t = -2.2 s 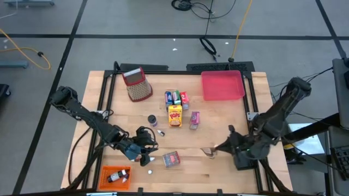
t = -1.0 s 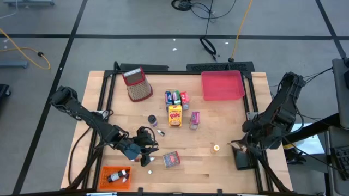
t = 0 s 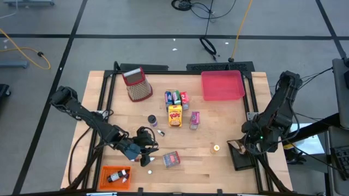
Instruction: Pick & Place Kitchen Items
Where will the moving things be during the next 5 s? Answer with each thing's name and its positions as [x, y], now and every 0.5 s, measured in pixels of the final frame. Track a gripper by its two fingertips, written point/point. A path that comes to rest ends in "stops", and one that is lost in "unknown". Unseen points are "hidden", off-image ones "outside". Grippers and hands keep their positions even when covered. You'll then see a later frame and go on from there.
robot's right gripper: [241, 142]/[241, 142] [242, 143]/[242, 143] [245, 143]/[245, 143] [239, 145]/[239, 145] [232, 150]/[232, 149] [225, 155]/[223, 147] [220, 153]/[219, 144] [218, 151]/[217, 142] [215, 155]/[213, 146] [213, 151]/[213, 147] [209, 150]/[208, 145]

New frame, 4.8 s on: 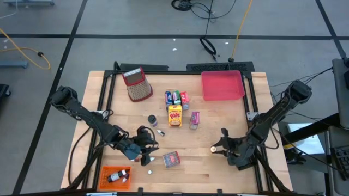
orange glue bottle: [213, 149] [203, 140] [197, 138] [195, 137] [193, 136] [192, 136] [192, 136] [183, 140] [170, 148] [143, 171] [128, 173]
robot's left gripper: [159, 144]/[159, 149] [165, 143]/[165, 148] [176, 134]/[177, 140] [186, 130]/[186, 138] [192, 132]/[193, 141] [193, 132]/[194, 140] [193, 135]/[193, 139] [190, 138]/[190, 142] [170, 147]/[170, 151] [142, 171]/[142, 175] [123, 177]/[123, 181]
robot's right gripper: [212, 152]/[212, 148] [202, 143]/[202, 139] [199, 140]/[198, 135] [198, 139]/[197, 134] [193, 138]/[193, 133] [194, 139]/[193, 134] [194, 139]/[193, 134] [194, 139]/[193, 134] [197, 140]/[197, 135] stops

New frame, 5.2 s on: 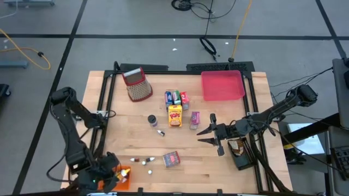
robot's left gripper: [117, 178]/[118, 181] [111, 176]/[113, 179] [110, 176]/[113, 181] [116, 172]/[120, 178] [132, 156]/[135, 164] [134, 154]/[136, 162] [134, 155]/[135, 163] [135, 158]/[135, 160] [136, 155]/[137, 157] [126, 166]/[127, 168] [113, 174]/[115, 177]

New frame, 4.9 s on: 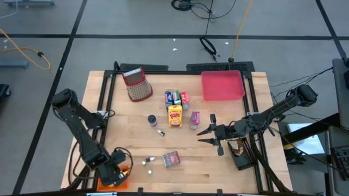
robot's left gripper: [115, 174]/[116, 175] [112, 172]/[116, 176] [133, 161]/[135, 166] [141, 159]/[143, 164] [145, 161]/[146, 167] [145, 163]/[147, 169] [142, 166]/[146, 171] [142, 169]/[145, 173] [142, 166]/[146, 171] [143, 167]/[144, 167] [143, 165]/[144, 166]

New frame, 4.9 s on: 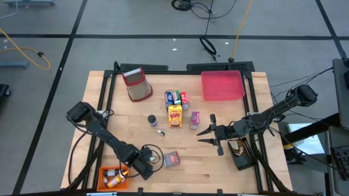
robot's left gripper: [143, 166]/[144, 167] [133, 170]/[134, 171] [115, 179]/[116, 180] [111, 176]/[115, 179] [130, 163]/[134, 167] [147, 152]/[150, 157] [149, 155]/[151, 159] [148, 158]/[150, 163] [149, 159]/[149, 160] [145, 162]/[145, 163] [129, 174]/[129, 175]

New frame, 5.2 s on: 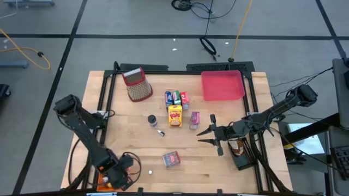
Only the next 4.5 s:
robot's left gripper: [123, 178]/[124, 179] [116, 178]/[119, 180] [116, 172]/[121, 176] [139, 151]/[142, 156] [160, 130]/[164, 136] [174, 118]/[177, 124] [183, 117]/[187, 122] [189, 118]/[192, 124] stops
robot's right gripper: [198, 140]/[197, 136] [198, 140]/[197, 136] [198, 140]/[197, 136] [199, 131]/[199, 127] [198, 131]/[199, 124] [197, 127]/[200, 120] [194, 127]/[196, 121] [193, 126]/[195, 119] [193, 123]/[195, 119] [195, 120]/[195, 120]

